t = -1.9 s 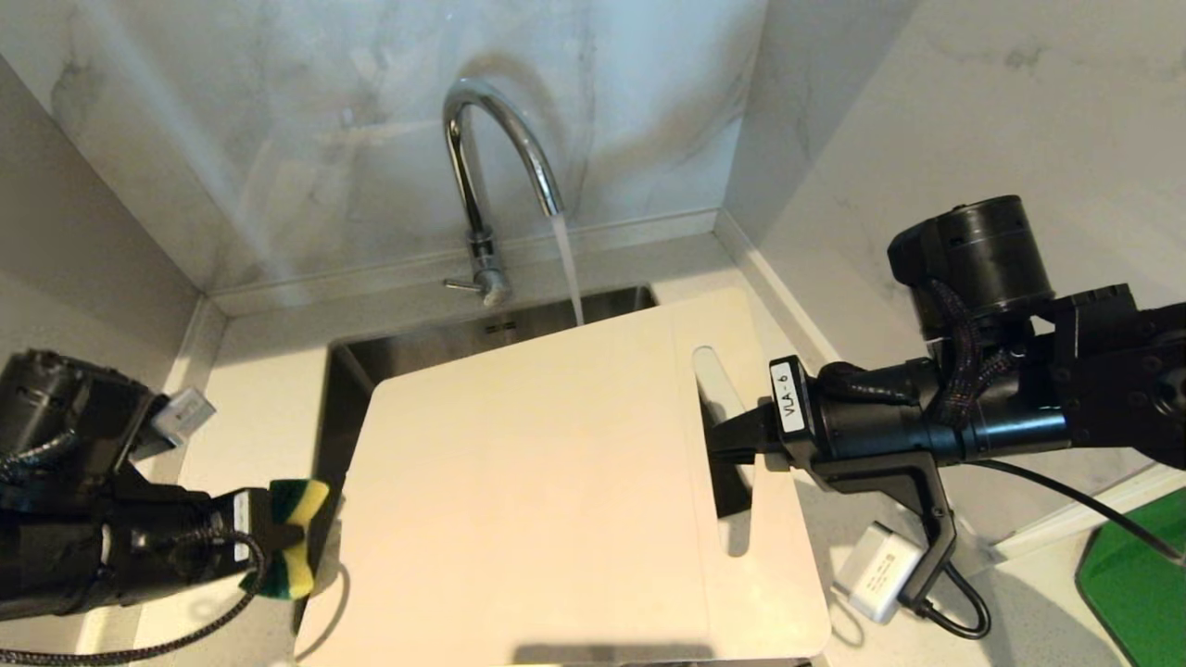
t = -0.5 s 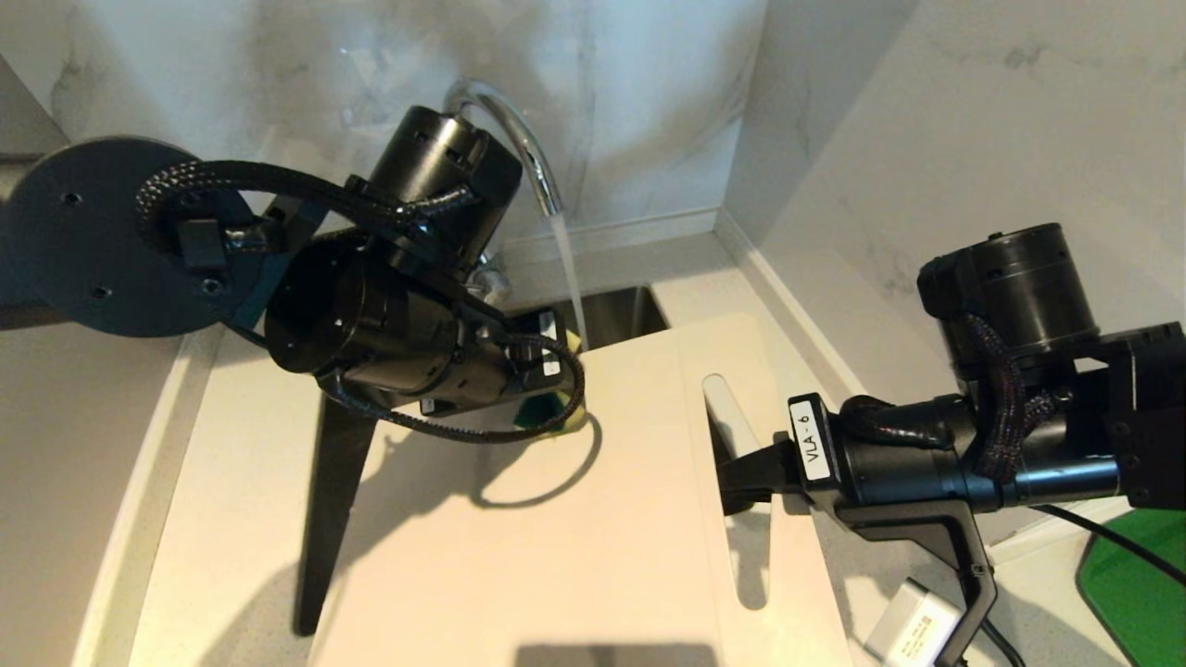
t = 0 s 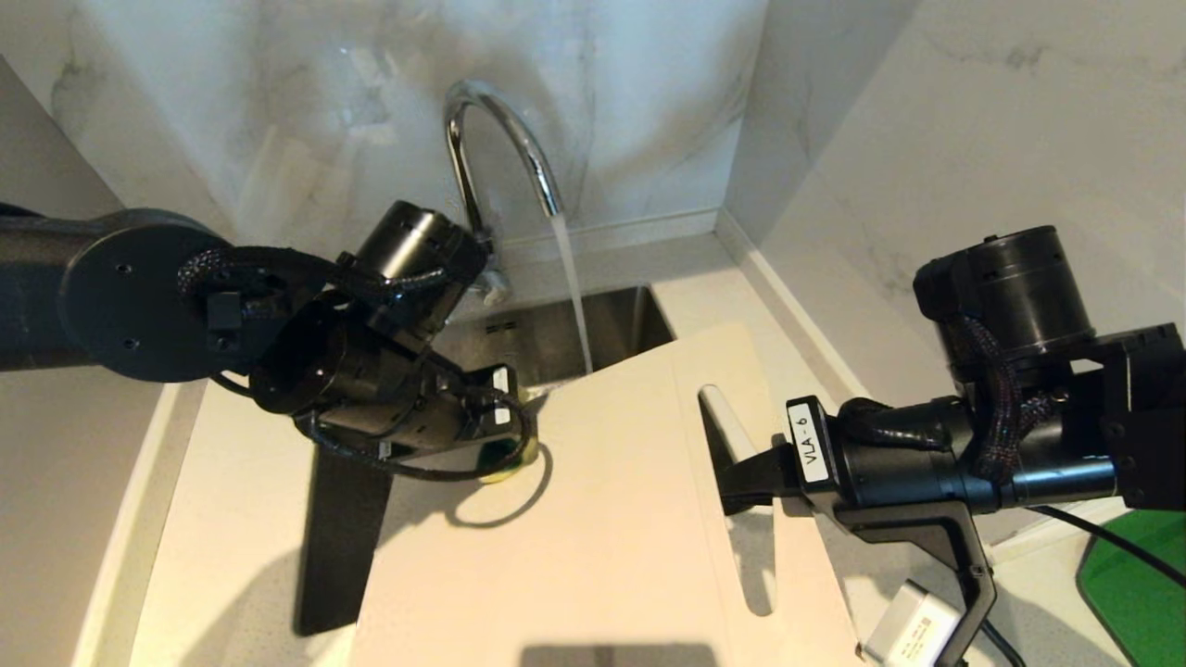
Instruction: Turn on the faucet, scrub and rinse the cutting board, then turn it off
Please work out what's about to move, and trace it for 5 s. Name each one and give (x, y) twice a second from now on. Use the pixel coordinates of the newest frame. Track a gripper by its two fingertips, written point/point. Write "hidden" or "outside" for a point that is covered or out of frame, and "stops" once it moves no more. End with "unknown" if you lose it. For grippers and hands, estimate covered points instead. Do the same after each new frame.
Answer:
white cutting board: (591, 535) (598, 535) (593, 534) (580, 531) (570, 529) (569, 527) (564, 513) (569, 500) (574, 487) (595, 487) (650, 482)
yellow and green sponge: (508, 435) (452, 472) (395, 485) (333, 439) (279, 402) (248, 392) (240, 402) (237, 407) (235, 409) (230, 420) (226, 428)
robot's left gripper: (495, 438)/(498, 437) (439, 477)/(441, 476) (385, 490)/(388, 490) (331, 477)/(334, 476) (272, 401)/(275, 400) (253, 402)/(256, 400) (248, 412)/(250, 410) (243, 413)/(245, 412) (244, 418)/(246, 417) (237, 430)/(240, 429) (235, 436)/(237, 435)
robot's right gripper: (703, 488)/(698, 485) (702, 486)/(697, 483) (702, 486)/(697, 483) (703, 486)/(698, 482) (704, 485)/(699, 482) (705, 485)/(700, 481) (703, 474)/(698, 470) (707, 476)/(702, 472) (725, 461)/(721, 455) (730, 468)/(726, 462) (782, 480)/(779, 472)

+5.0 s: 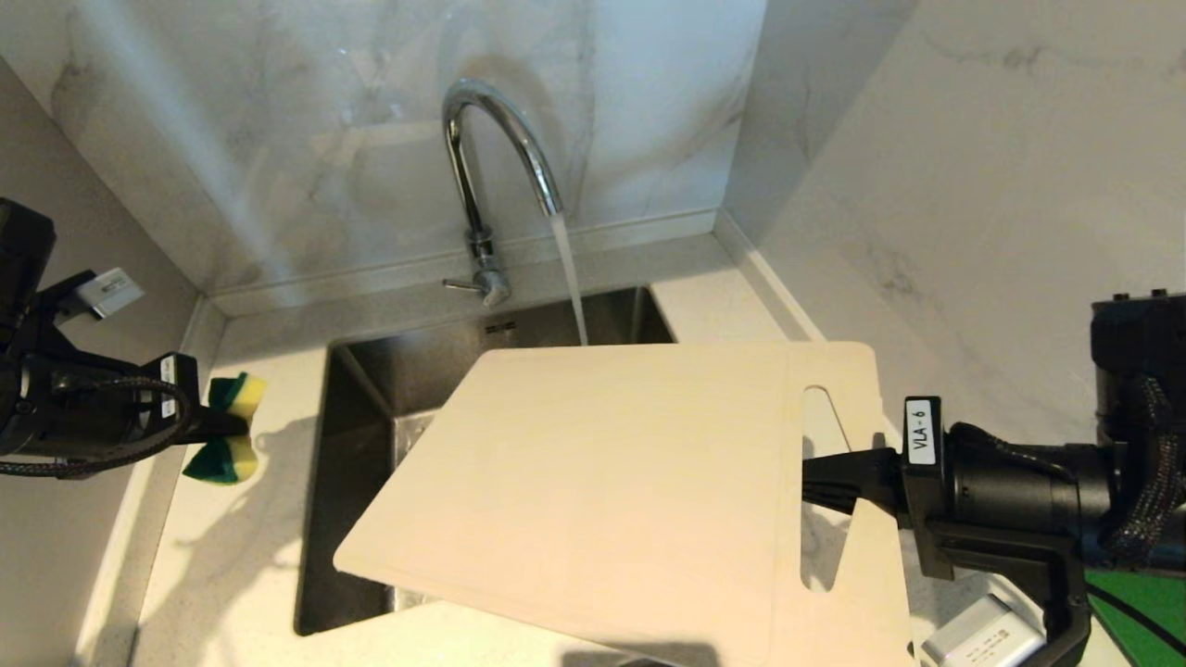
white cutting board: (650, 482) (702, 440) (775, 454) (806, 463) (820, 463) (828, 465) (823, 472) (817, 475) (810, 471) stops
yellow and green sponge: (226, 428) (236, 434) (243, 437) (250, 441) (259, 444) (267, 446) (275, 445) (280, 442) (279, 433) (278, 424) (278, 416)
robot's left gripper: (235, 436)/(237, 435) (243, 441)/(246, 440) (249, 444)/(252, 443) (256, 448)/(258, 447) (264, 450)/(266, 449) (271, 454)/(274, 453) (279, 454)/(281, 453) (283, 448)/(286, 447) (284, 440)/(286, 439) (284, 433)/(287, 432) (283, 423)/(285, 422)
robot's right gripper: (782, 480)/(779, 472) (827, 468)/(825, 460) (882, 491)/(879, 483) (922, 508)/(920, 499) (939, 493)/(937, 484) (956, 516)/(953, 500) (956, 534)/(955, 518) (949, 580)/(948, 563) (915, 604)/(914, 586) (891, 611)/(890, 593) (888, 637)/(886, 616)

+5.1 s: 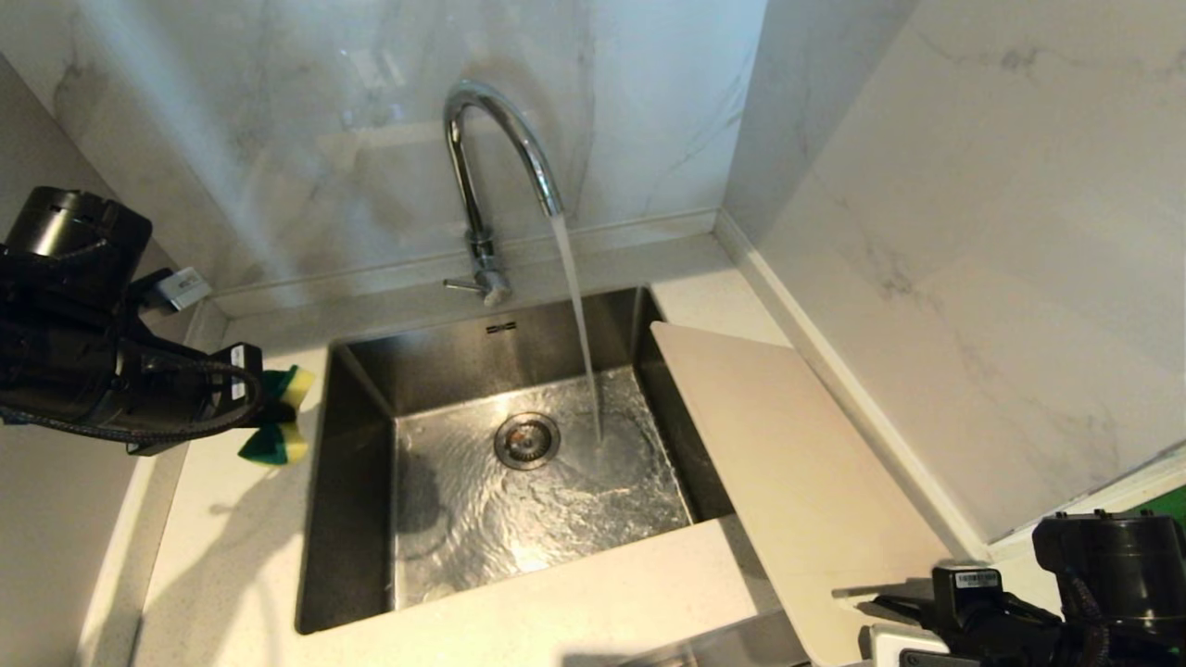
white cutting board: (802, 476) (798, 470) (793, 467) (788, 468) (784, 476) (784, 482) (782, 489) (778, 493) (775, 493) (764, 493) (765, 499)
yellow and green sponge: (278, 415) (284, 412) (290, 409) (297, 408) (302, 408) (310, 407) (319, 406) (329, 404) (336, 406) stops
robot's left gripper: (283, 423)/(285, 422) (287, 418)/(289, 417) (298, 414)/(301, 413) (303, 415)/(305, 414) (304, 414)/(306, 413) (313, 415)/(316, 414) (320, 412)/(322, 411) (331, 411)/(333, 410) (338, 413)/(340, 412) stops
robot's right gripper: (888, 639)/(886, 619) (879, 633)/(876, 612) (871, 640)/(868, 619) (865, 648)/(862, 626) (853, 660)/(850, 637) outside/(853, 647) outside/(852, 654) outside/(849, 654) outside/(845, 654) (822, 665)/(819, 641) outside/(821, 657)

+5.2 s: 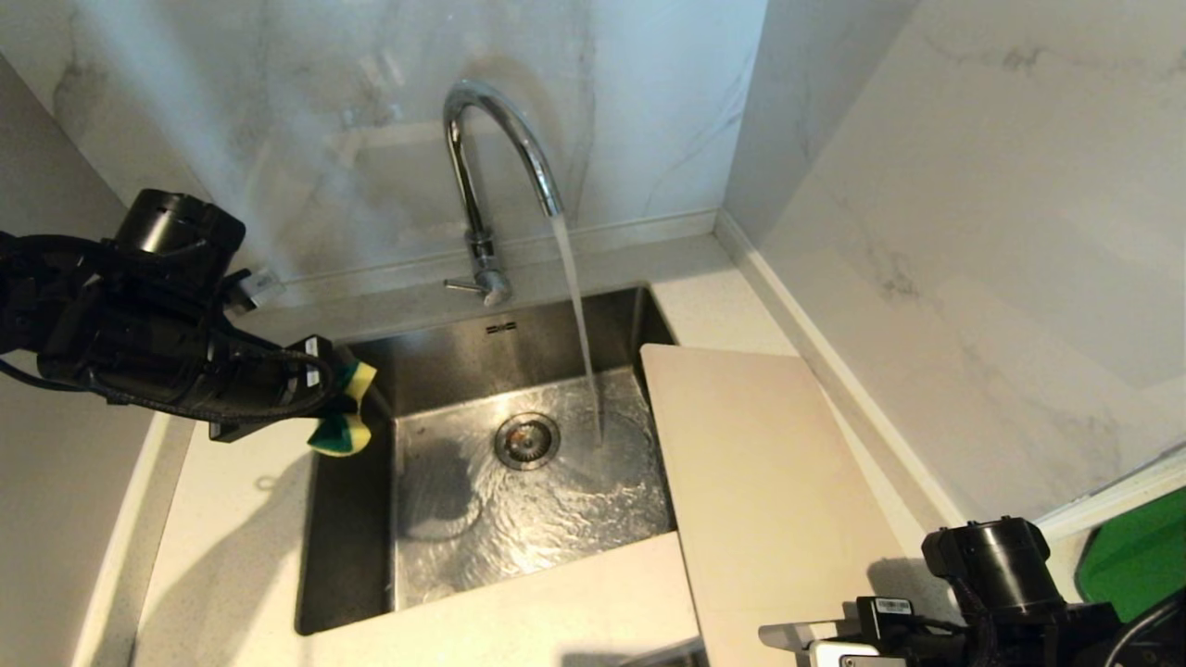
robot's right gripper: outside/(822, 661) outside outside outside outside outside outside outside outside/(796, 648) outside/(803, 648) outside/(807, 630)

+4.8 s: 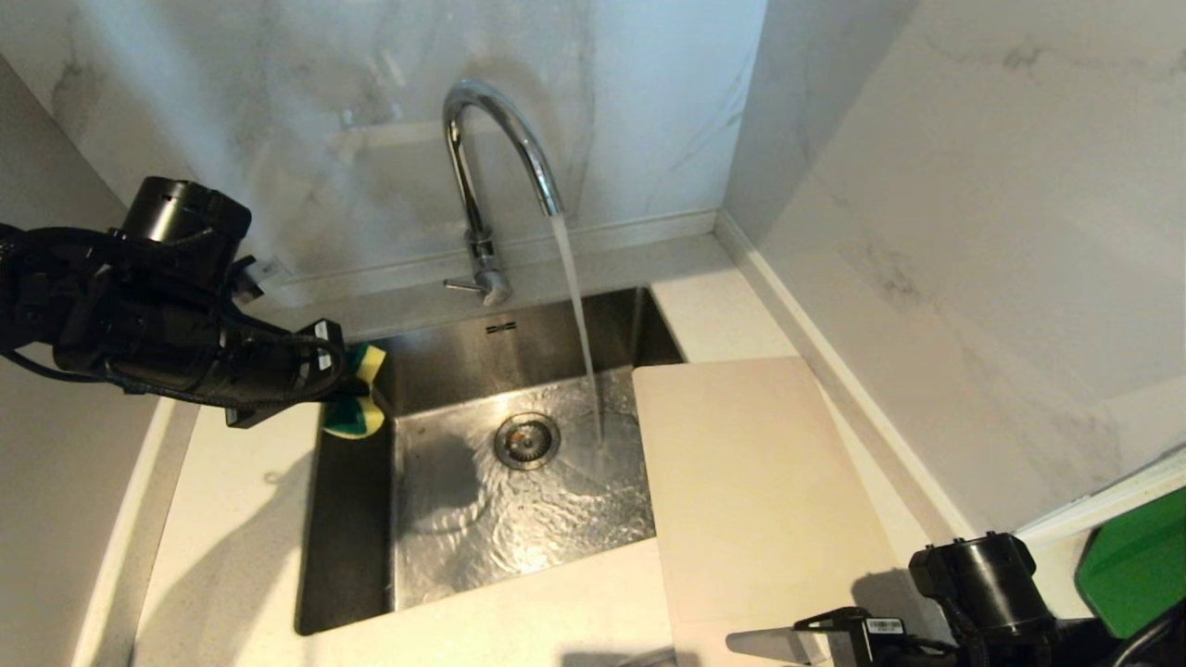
yellow and green sponge: (354, 391) (342, 392) (331, 392) (321, 393) (314, 391) (310, 394) (308, 396) stops
robot's left gripper: (356, 397)/(358, 396) (348, 396)/(350, 395) (332, 399)/(335, 398) (322, 400)/(325, 399) (316, 399)/(319, 398) (315, 401)/(317, 399) (311, 405)/(313, 404) stops
robot's right gripper: outside/(805, 639) outside/(804, 632) (815, 656)/(815, 654) (842, 645)/(842, 643) (902, 636)/(903, 635) (1004, 619)/(1006, 618) outside outside outside outside outside

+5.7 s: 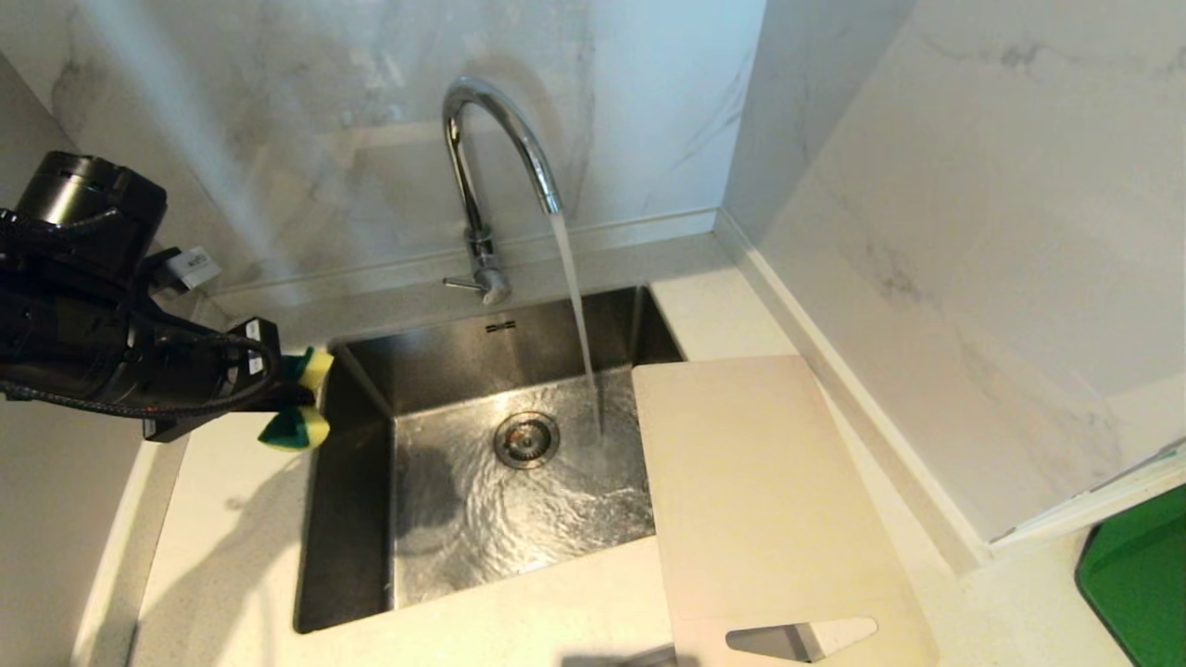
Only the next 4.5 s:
yellow and green sponge: (296, 398) (301, 402) (310, 400) (310, 400) (289, 413) (244, 472) (239, 499) (238, 522) (233, 533) (228, 532)
robot's left gripper: (301, 407)/(304, 406) (303, 411)/(305, 410) (314, 408)/(317, 407) (312, 408)/(315, 407) (294, 422)/(297, 421) (249, 477)/(252, 477) (240, 526)/(243, 525) (243, 544)/(246, 543) (231, 536)/(233, 535) (211, 538)/(247, 526)

